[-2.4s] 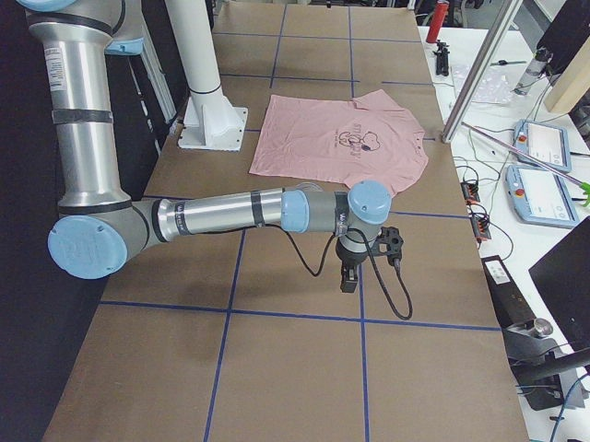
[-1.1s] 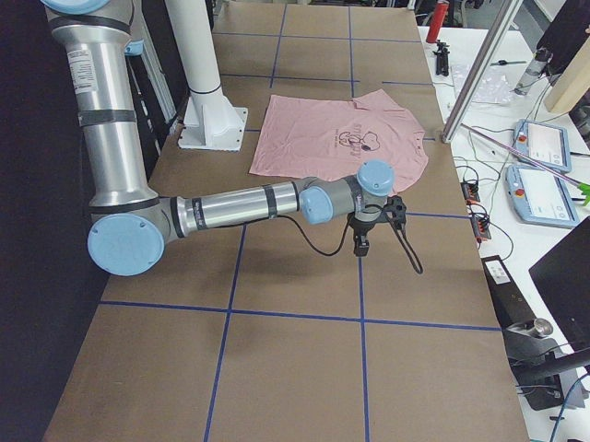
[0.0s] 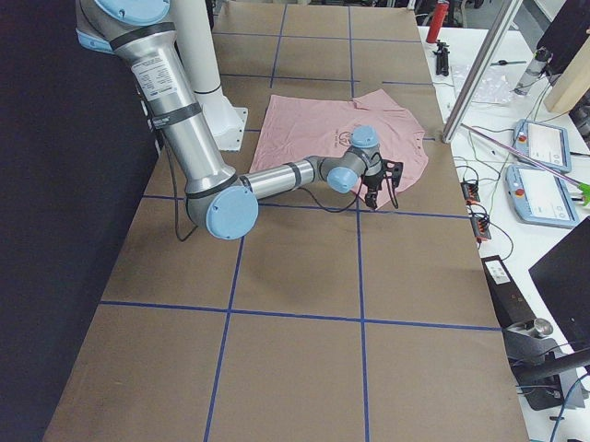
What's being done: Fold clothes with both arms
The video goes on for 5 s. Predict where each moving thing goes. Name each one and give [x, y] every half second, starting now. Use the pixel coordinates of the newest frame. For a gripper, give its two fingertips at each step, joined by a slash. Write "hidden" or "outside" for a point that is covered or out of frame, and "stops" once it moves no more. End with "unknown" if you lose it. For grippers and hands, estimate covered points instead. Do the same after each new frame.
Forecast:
robot's left gripper: outside/[324, 5] [331, 1]/[324, 7] [331, 1]/[324, 7] [331, 0]/[324, 7] [331, 0]/[324, 6] [331, 0]/[325, 6] [340, 18]/[336, 24] [355, 62]/[355, 69] [367, 79]/[369, 87] [376, 85]/[378, 92] [380, 87]/[381, 93]
robot's right gripper: [379, 191]/[375, 207] [379, 197]/[374, 212] [378, 203]/[376, 211] [377, 196]/[377, 196] [376, 170]/[376, 171] [380, 157]/[380, 158] [377, 142]/[373, 158] [355, 142]/[349, 163] [336, 144]/[330, 166] stops

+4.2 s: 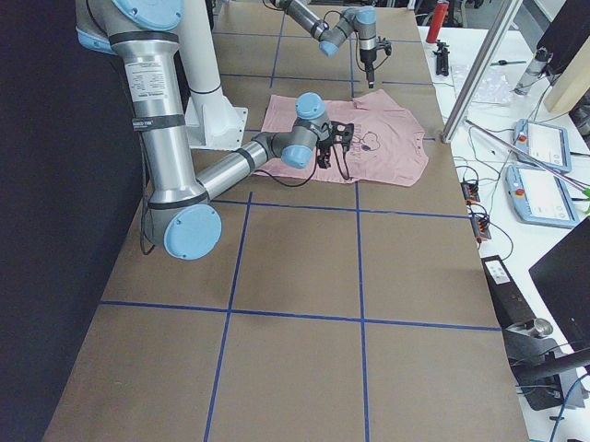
robot's left gripper: [371, 82]/[373, 90] [377, 85]/[379, 93] [381, 88]/[382, 93] [382, 90]/[382, 92] [383, 91]/[383, 91] [382, 99]/[382, 99] [379, 111]/[379, 111] [385, 116]/[385, 116] [387, 114]/[388, 116] [362, 104]/[364, 105] [347, 102]/[350, 101]
robot's right gripper: [334, 143]/[329, 165] [334, 143]/[329, 165] [334, 143]/[329, 165] [334, 144]/[329, 166] [334, 144]/[328, 166] [332, 145]/[327, 167] [330, 148]/[326, 169] [329, 149]/[324, 170] [328, 148]/[323, 169] [319, 145]/[312, 165] [289, 145]/[279, 162]

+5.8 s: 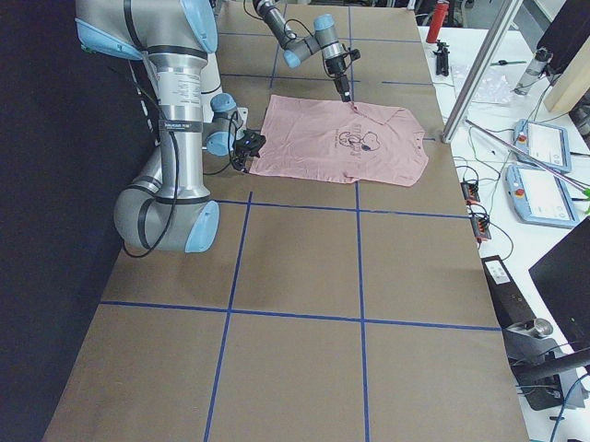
robot's left gripper: [346, 103]/[349, 103] [346, 103]/[349, 102] [346, 102]/[349, 102] [326, 96]/[330, 96] [282, 96]/[287, 101] [265, 96]/[270, 102] [266, 95]/[271, 100] [271, 93]/[276, 98] stops
robot's right gripper: [258, 158]/[247, 172] [257, 163]/[247, 175] [254, 170]/[252, 171] [254, 165]/[254, 165] stops

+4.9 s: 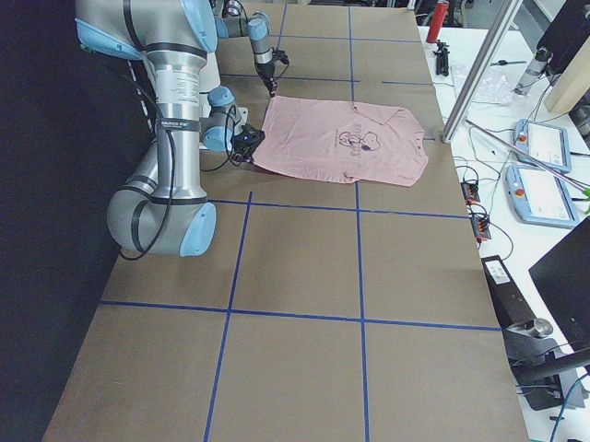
pink t-shirt: [339, 141] [339, 141] [339, 141] [339, 141] [339, 141] [333, 141] [325, 141] [332, 143] [339, 144] [350, 145] [352, 145]
robot's left gripper: [274, 98]/[274, 98] [272, 94]/[276, 98] [269, 93]/[276, 100] [271, 95]/[275, 100] [274, 98]/[274, 98] [271, 98]/[272, 98] [252, 86]/[252, 86] [266, 81]/[266, 81] [303, 85]/[303, 85] [332, 77]/[332, 77] [350, 81]/[350, 81]
robot's right gripper: [253, 163]/[252, 163] [253, 163]/[253, 163] [253, 163]/[253, 163] [253, 163]/[253, 163] [253, 163]/[253, 164] [252, 163]/[251, 163] [240, 154]/[240, 154] [261, 145]/[261, 146] [307, 153]/[306, 153] [352, 156]/[352, 156] [373, 153]/[373, 153]

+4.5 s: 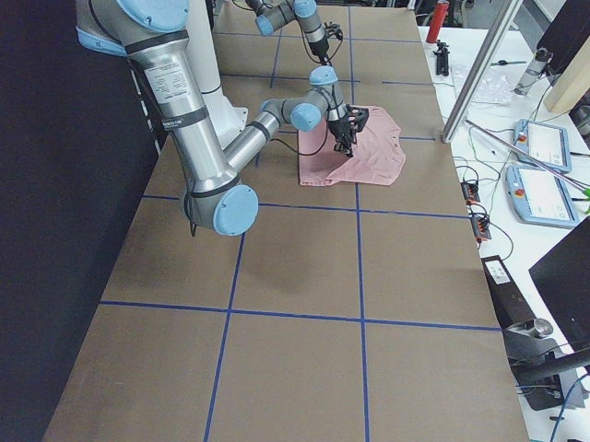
pink t-shirt: [349, 145] [352, 145] [355, 145] [357, 145] [359, 147] stops
robot's left gripper: [329, 77]/[330, 77] [349, 80]/[349, 81] [361, 95]/[361, 95] [366, 104]/[366, 104] [369, 101]/[369, 101] [370, 99]/[371, 99] [371, 100]/[371, 100] [371, 102]/[373, 104] [371, 99]/[374, 102] [368, 98]/[371, 100] [367, 96]/[370, 99]
robot's right gripper: [348, 156]/[348, 156] [372, 153]/[372, 153] [382, 169]/[382, 169] [383, 179]/[383, 179] [387, 179]/[387, 179] [389, 183]/[389, 183] [388, 189]/[388, 189] [386, 185]/[386, 187] [389, 172]/[384, 183] [349, 163]/[341, 177] [323, 171]/[314, 185]

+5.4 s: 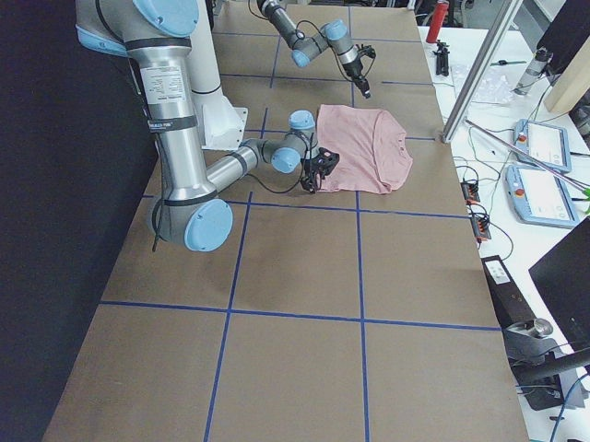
pink t-shirt: [362, 150] [360, 150] [357, 149] [333, 153] [288, 161] [280, 162] stops
robot's left gripper: [366, 96]/[369, 98] [366, 96]/[369, 98] [366, 96]/[369, 98] [362, 93]/[365, 95] [352, 87]/[355, 89] [332, 96]/[336, 98] [312, 99]/[316, 102] [300, 105]/[304, 109] [296, 110]/[300, 116] stops
robot's right gripper: [323, 179]/[313, 192] [323, 186]/[318, 193] [320, 184]/[320, 184] [276, 157]/[276, 158] [219, 146]/[217, 150] [243, 146]/[233, 162] [266, 137]/[254, 155] [276, 138]/[264, 156] [280, 146]/[268, 163] [281, 150]/[269, 168] [284, 153]/[271, 170]

